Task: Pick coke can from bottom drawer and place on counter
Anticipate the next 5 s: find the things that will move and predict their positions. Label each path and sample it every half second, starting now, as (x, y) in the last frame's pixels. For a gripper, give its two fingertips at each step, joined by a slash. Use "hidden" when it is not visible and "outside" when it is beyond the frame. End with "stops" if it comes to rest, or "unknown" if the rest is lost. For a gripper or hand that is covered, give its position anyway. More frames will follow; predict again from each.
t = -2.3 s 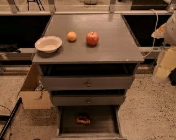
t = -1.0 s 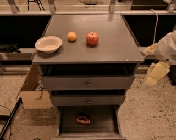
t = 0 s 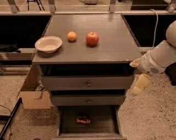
white gripper with yellow fingers: (133, 95)/(130, 65) (132, 102)/(129, 73) (127, 121)/(128, 94) (114, 122)/(117, 99) (108, 123)/(112, 103) (98, 126)/(104, 108) (90, 128)/(99, 113) (86, 126)/(95, 114) (83, 124)/(90, 115) (80, 123)/(87, 115) (76, 121)/(83, 115)

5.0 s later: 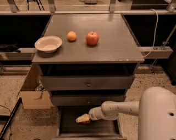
red coke can: (83, 120) (83, 120) (83, 120) (83, 120) (83, 120) (83, 122) (82, 124) (81, 124) (77, 127) (76, 128) (76, 129)
white gripper with yellow fingers: (76, 121)/(83, 115) (76, 121)/(83, 115) (75, 122)/(82, 115) (74, 122)/(81, 116) (73, 122)/(80, 116) (73, 125)/(80, 119) (73, 128)/(80, 121) (74, 129)/(80, 121) (75, 128)/(78, 124) (75, 127)/(77, 126) (75, 127)/(76, 126)

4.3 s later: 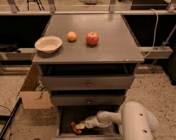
white gripper with yellow fingers: (75, 127)/(77, 126) (75, 127)/(76, 126) (75, 127)/(76, 126) (76, 127)/(77, 126) (76, 127)/(77, 126) (74, 129)/(78, 125) (73, 131)/(78, 124) (72, 129)/(78, 121) (72, 129)/(78, 121) (72, 130)/(78, 122) (73, 131)/(79, 124)

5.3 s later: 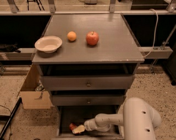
red coke can: (75, 129) (75, 129) (75, 129) (75, 129) (75, 129) (76, 129) (77, 128) (76, 127) (76, 126) (83, 125) (89, 124)
white gripper with yellow fingers: (73, 132)/(79, 124) (72, 132)/(78, 124) (71, 132)/(77, 124) (70, 132)/(76, 125) (71, 131)/(76, 125) (73, 130)/(77, 126) (74, 130)/(78, 125) (74, 129)/(78, 125) (74, 128)/(78, 123) (80, 127)/(85, 122) (87, 127)/(92, 121)

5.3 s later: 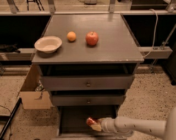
red coke can: (93, 123) (97, 123) (99, 123) (100, 123) (100, 123) (101, 123) (102, 115) (104, 105) (106, 101) (108, 96) (109, 89)
white gripper with yellow fingers: (91, 126)/(97, 120) (95, 127)/(101, 121) (96, 127)/(103, 121) (97, 127)/(104, 120) (97, 128)/(105, 120) (97, 129)/(106, 119) (98, 121)/(107, 110) (100, 112)/(110, 100) (102, 107)/(112, 96) (103, 103)/(113, 92) (105, 95)/(115, 85)

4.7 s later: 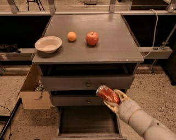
red coke can: (109, 95) (110, 86) (111, 77) (112, 73) (114, 78) (119, 78) (120, 74) (132, 60) (134, 58) (130, 36) (127, 14)
white gripper with yellow fingers: (104, 101)/(114, 91) (106, 92)/(115, 82) (107, 83)/(116, 73) (109, 79)/(118, 69) (110, 84)/(119, 74) (115, 84)/(124, 73) (115, 80)/(125, 69) (127, 68)/(138, 54) (128, 66)/(139, 52) (124, 44)/(136, 32) (120, 22)/(133, 13)

